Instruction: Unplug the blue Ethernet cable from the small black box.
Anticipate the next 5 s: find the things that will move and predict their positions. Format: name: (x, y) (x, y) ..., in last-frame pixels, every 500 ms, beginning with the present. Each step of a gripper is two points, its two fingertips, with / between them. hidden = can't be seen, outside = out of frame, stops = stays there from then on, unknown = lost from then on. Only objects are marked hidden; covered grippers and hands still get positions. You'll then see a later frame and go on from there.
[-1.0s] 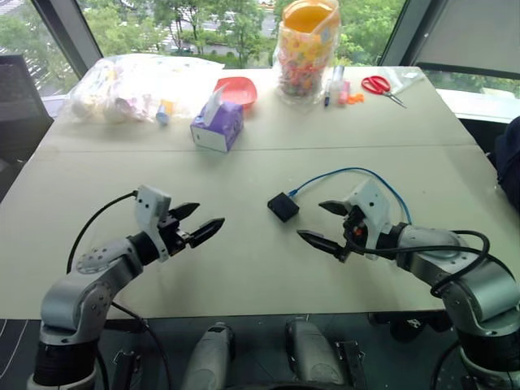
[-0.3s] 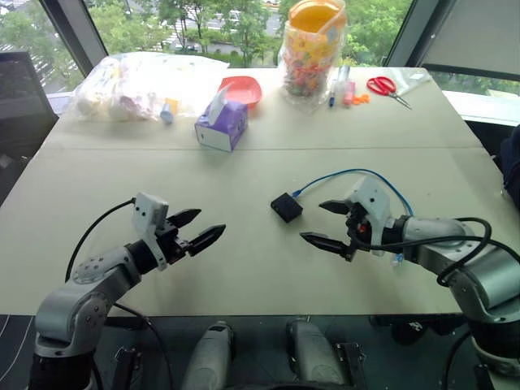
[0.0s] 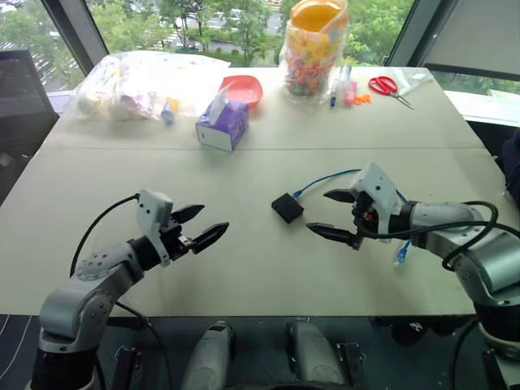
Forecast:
small black box: (285, 207) (285, 207) (276, 209) (265, 196) (252, 179) (238, 163) (239, 173) (241, 190) (242, 189) (243, 190) (239, 194)
blue Ethernet cable: (379, 179) (379, 179) (374, 180) (366, 179) (357, 176) (347, 174) (348, 177) (347, 183) (348, 181) (352, 181) (358, 182)
left gripper: (205, 206)/(229, 223) (210, 184)/(234, 209) (214, 189)/(238, 216) (222, 181)/(241, 203) (233, 171)/(245, 188) (244, 160)/(249, 172) (247, 170)/(252, 184) (250, 189)/(254, 204) (250, 189)/(255, 203) (251, 189)/(256, 204) (247, 193)/(251, 208)
right gripper: (323, 194)/(305, 225) (301, 168)/(302, 203) (282, 180)/(287, 204) (274, 173)/(278, 189) (264, 160)/(266, 172) (253, 146)/(255, 155) (257, 153)/(256, 176) (264, 172)/(261, 195) (260, 181)/(257, 193) (262, 184)/(259, 193) (266, 184)/(264, 192)

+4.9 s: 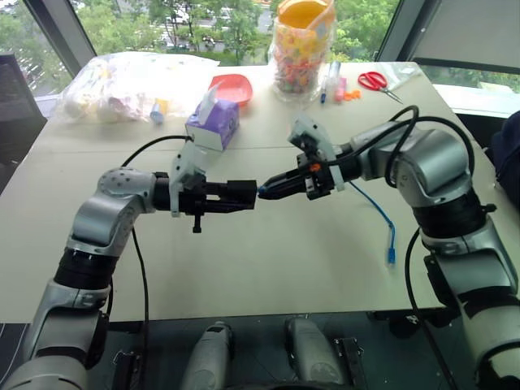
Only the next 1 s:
small black box: (241, 193) (230, 198) (254, 187)
blue Ethernet cable: (352, 184) (380, 175) (380, 176)
left gripper: (249, 192)/(253, 207) (239, 196)/(243, 211) (258, 184)/(262, 196)
right gripper: (260, 188)/(258, 196) (291, 170)/(288, 176) (302, 153)/(298, 157)

